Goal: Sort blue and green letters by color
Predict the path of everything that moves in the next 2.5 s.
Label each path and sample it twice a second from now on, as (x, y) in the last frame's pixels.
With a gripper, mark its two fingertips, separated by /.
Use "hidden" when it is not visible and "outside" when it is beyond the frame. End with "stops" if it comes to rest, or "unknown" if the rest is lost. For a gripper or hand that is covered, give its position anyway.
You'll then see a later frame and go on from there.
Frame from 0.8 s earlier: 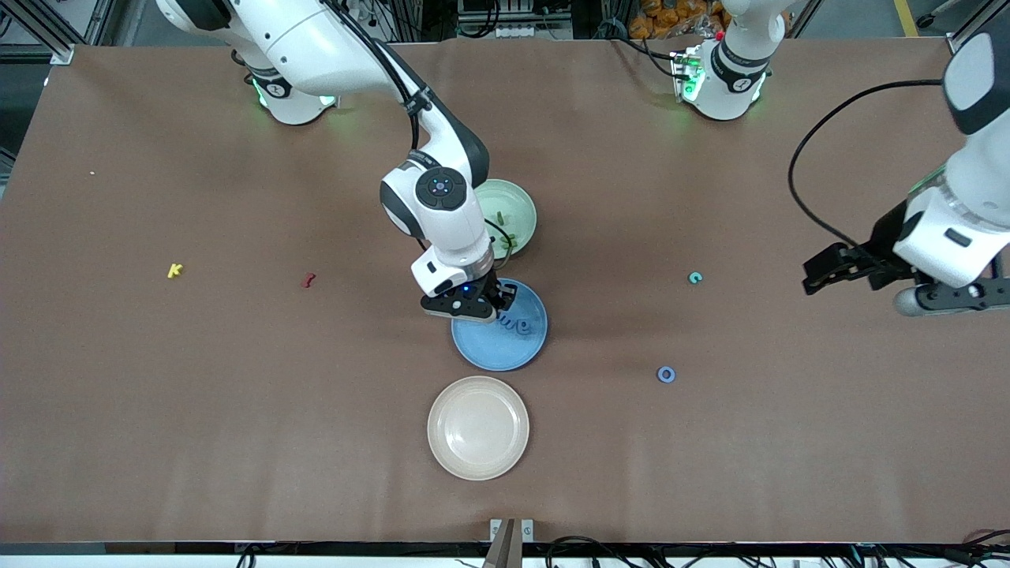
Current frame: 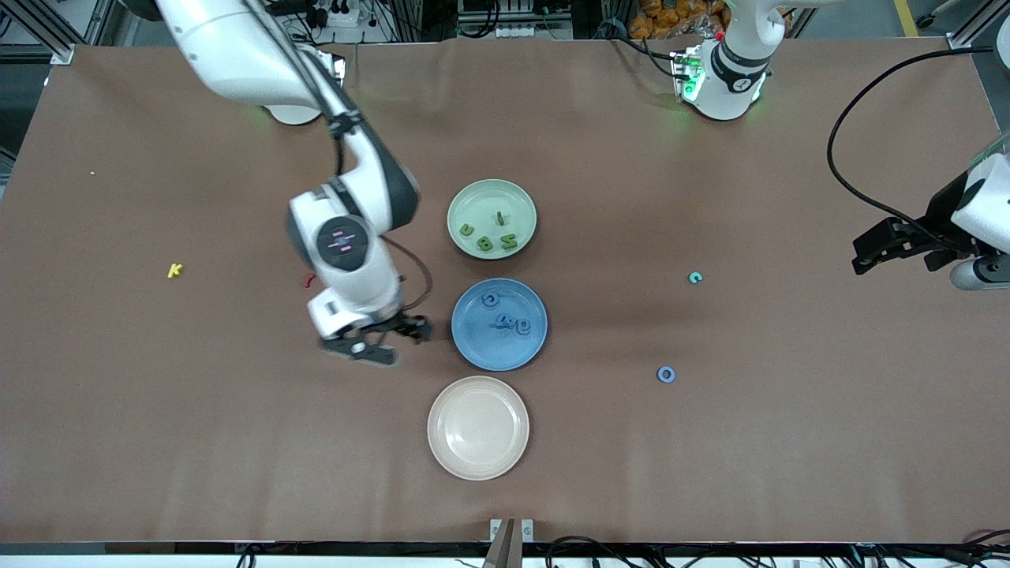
robot's left gripper: (858, 270)/(924, 266) (869, 260)/(937, 256) (876, 248)/(945, 245) (867, 231)/(938, 230) (860, 217)/(930, 216) (855, 217)/(925, 217)
robot's right gripper: (376, 328)/(421, 339) (224, 343)/(274, 351) (94, 271)/(153, 282) outside/(62, 230) (1, 196)/(61, 211) (7, 198)/(67, 213)

